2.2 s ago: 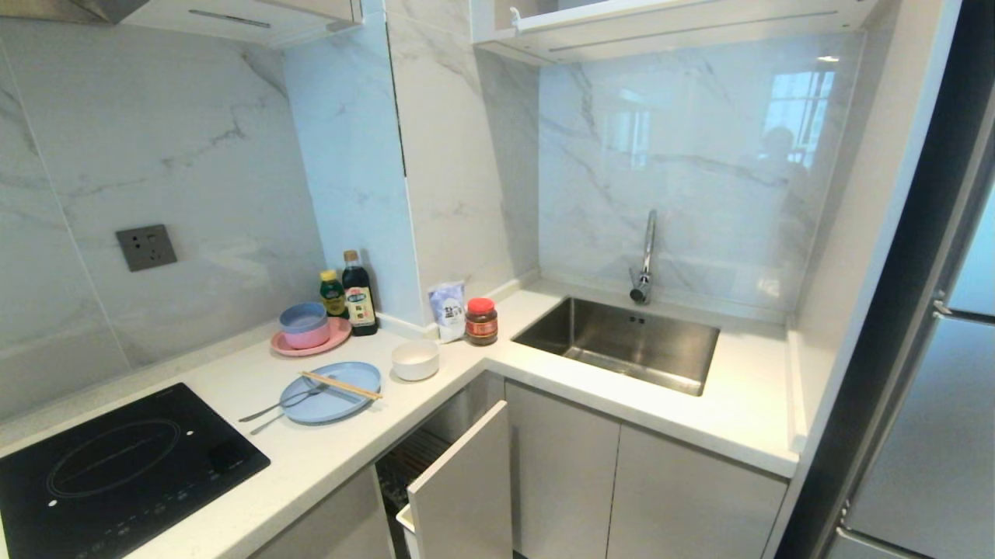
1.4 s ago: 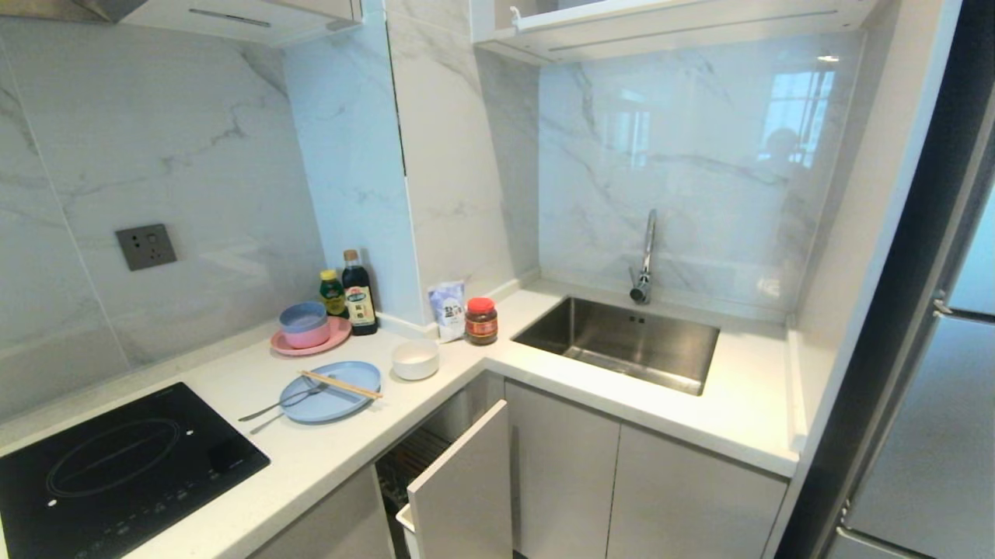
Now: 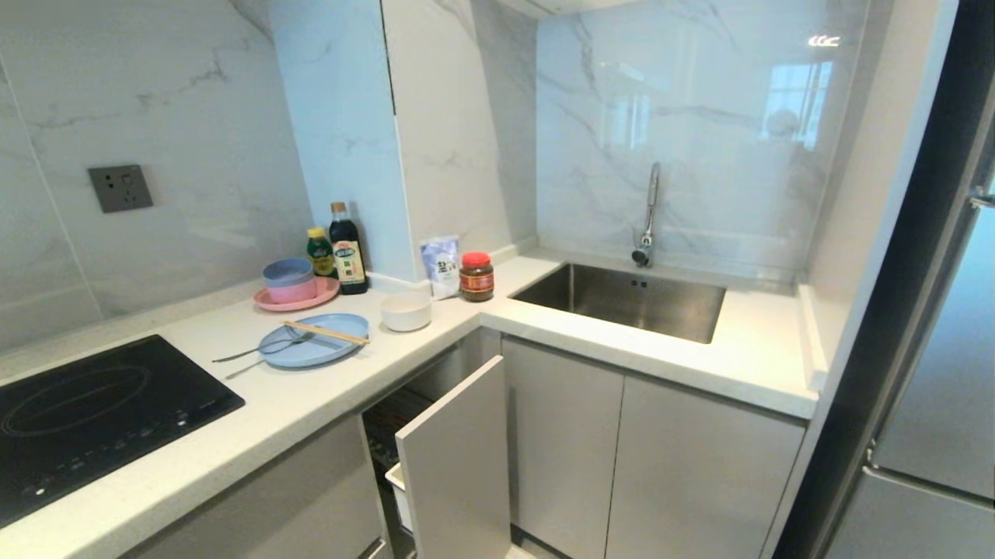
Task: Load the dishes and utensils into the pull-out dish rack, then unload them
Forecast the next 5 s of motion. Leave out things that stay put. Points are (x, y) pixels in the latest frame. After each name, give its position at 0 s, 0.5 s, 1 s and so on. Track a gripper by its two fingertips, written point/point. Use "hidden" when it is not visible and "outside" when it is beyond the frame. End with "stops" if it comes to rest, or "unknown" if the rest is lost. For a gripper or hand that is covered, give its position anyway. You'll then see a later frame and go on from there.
pull-out dish rack drawer: (441, 463) (437, 446) (432, 433) stops
wooden chopstick: (325, 331) (318, 296) (312, 265) (311, 262) (311, 262) (311, 262) (311, 262) (311, 262) (311, 262) (311, 262) hidden
wooden chopstick: (323, 334) (317, 299) (311, 268) (309, 266) (309, 266) (309, 266) (309, 266) (309, 266) (309, 266) (309, 266) hidden
robot's left gripper: outside outside outside outside outside outside outside outside (160, 107)/(161, 107) (316, 221)/(317, 221) (380, 285)/(381, 285)

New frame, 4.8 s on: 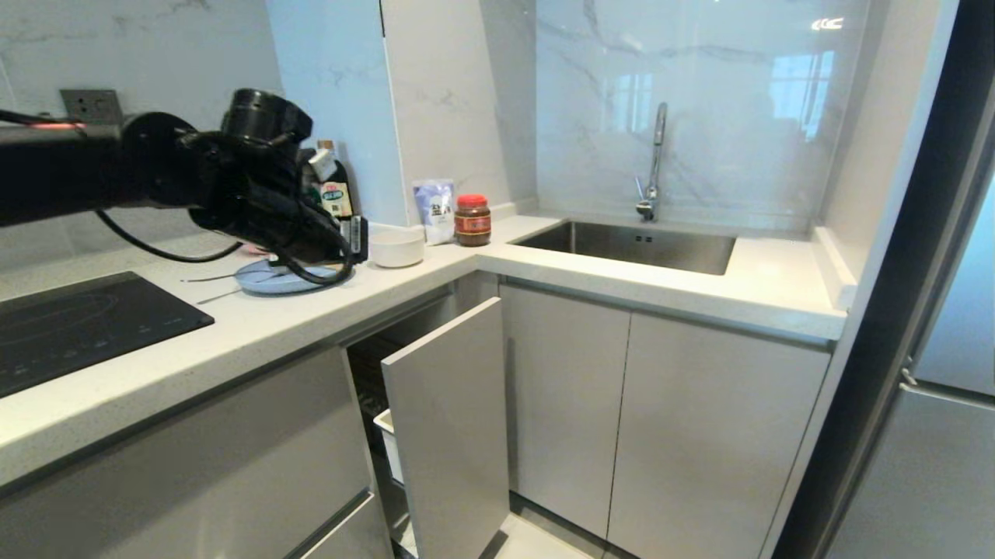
pull-out dish rack drawer: (432, 430) (432, 430) (432, 430) (433, 431) (451, 440) (473, 450) (488, 456) (498, 459) (508, 463) stops
robot's left gripper: (361, 263)/(362, 263) (395, 307)/(396, 307) (405, 331)/(406, 331) (414, 347)/(415, 347) (431, 363)/(432, 363) (471, 369)/(472, 369) (500, 380)/(501, 380) (522, 402)/(523, 402) (534, 408)/(535, 408) (520, 384)/(521, 384) (431, 258)/(432, 257)

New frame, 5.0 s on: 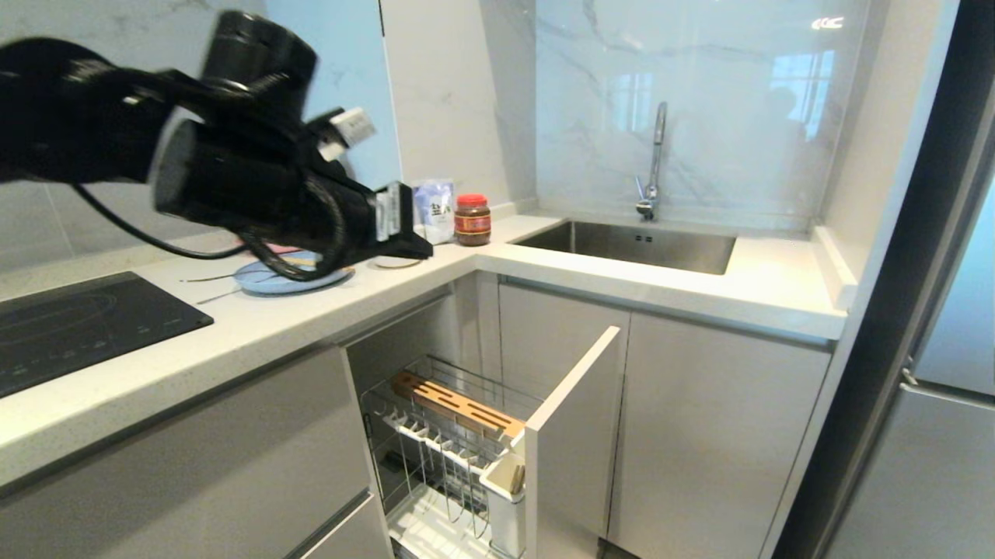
pull-out dish rack drawer: (508, 463) (508, 463) (508, 463) (508, 463) (508, 463) (508, 463) (508, 463) (506, 456) (503, 444) (499, 432) (494, 415)
wooden chopstick: (311, 262) (311, 262) (311, 262) (311, 262) (311, 262) (311, 262) (311, 262) (296, 248) (271, 224) (242, 199) (198, 168)
wooden chopstick: (309, 266) (309, 266) (309, 266) (309, 266) (309, 266) (309, 266) (309, 266) (294, 251) (268, 227) (239, 202) (194, 171)
robot's left gripper: (431, 258)/(432, 257) outside outside outside outside outside outside stops

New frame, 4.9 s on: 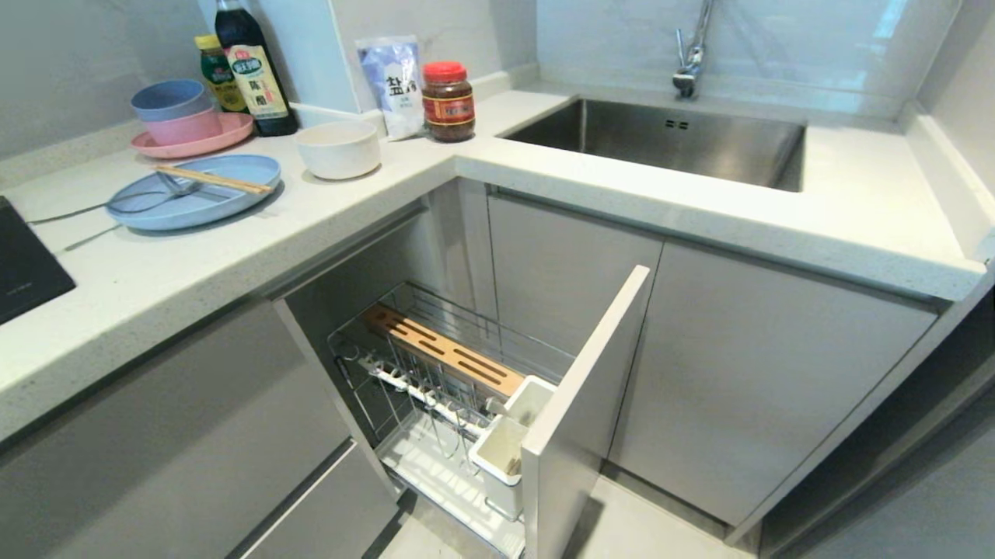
pull-out dish rack drawer: (494, 421) (491, 399) (487, 377) (484, 374) stops
wooden chopstick: (213, 177) (157, 143) (82, 106) (51, 90) (21, 74) (0, 64) stops
wooden chopstick: (208, 180) (152, 147) (76, 110) (48, 96) (19, 81) (0, 71) stops

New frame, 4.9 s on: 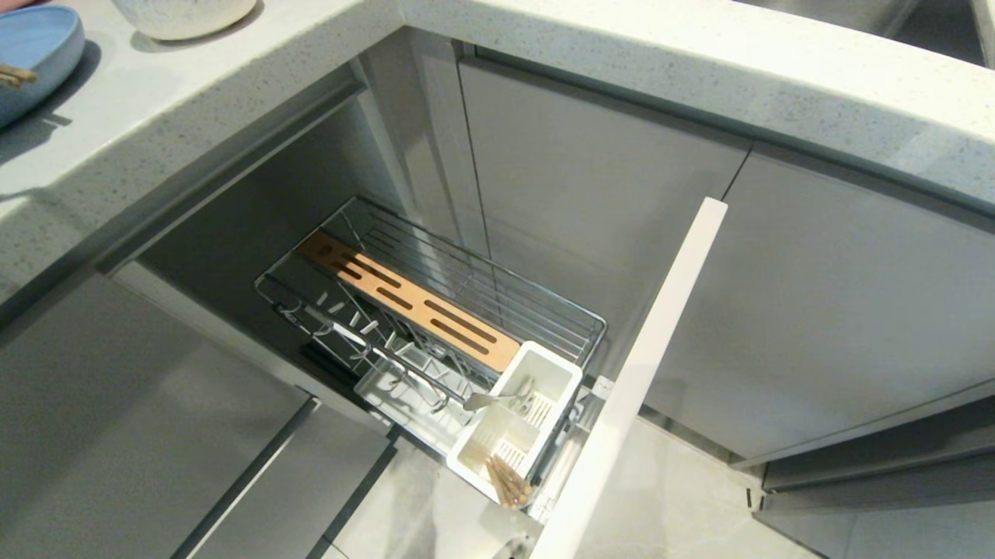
robot's left gripper: outside outside outside outside/(12, 6) outside/(35, 13) outside/(2, 24) outside outside outside outside outside

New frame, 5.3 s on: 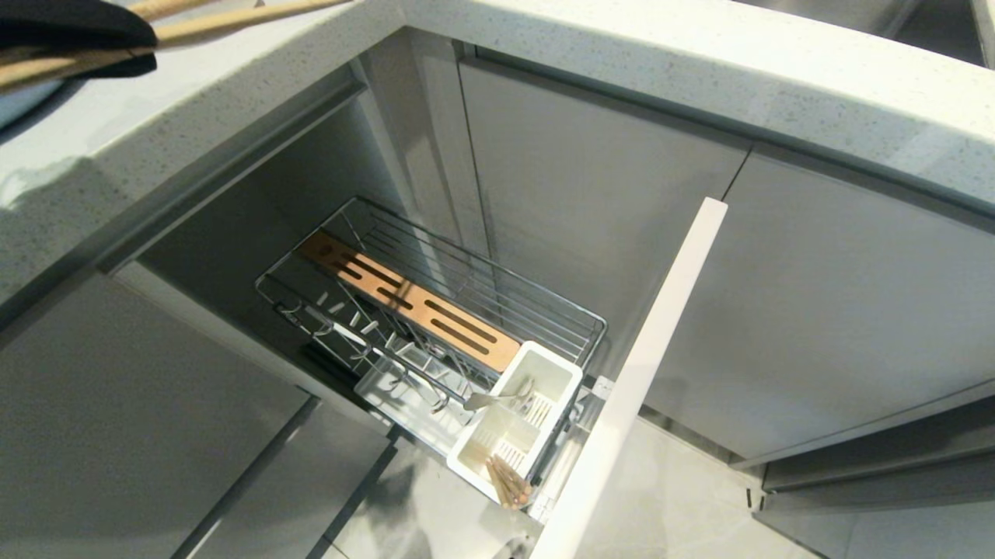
wooden chopstick: (117, 23) (170, 155) (267, 353) (364, 428) (394, 444) (419, 455) (445, 466) (458, 464) (464, 467) (466, 460) (466, 452)
wooden chopstick: (132, 43) (180, 181) (261, 373) (360, 444) (390, 457) (415, 465) (440, 474) (487, 478) stops
robot's left gripper: (141, 48)/(141, 41) (217, 192)/(218, 188) (322, 376)/(325, 376) (392, 453)/(396, 454) (398, 486)/(401, 487) (423, 493)/(427, 494) (448, 484)/(452, 486) (468, 485)/(472, 486) (474, 489)/(478, 490) (451, 480)/(497, 495) (420, 458)/(498, 480)

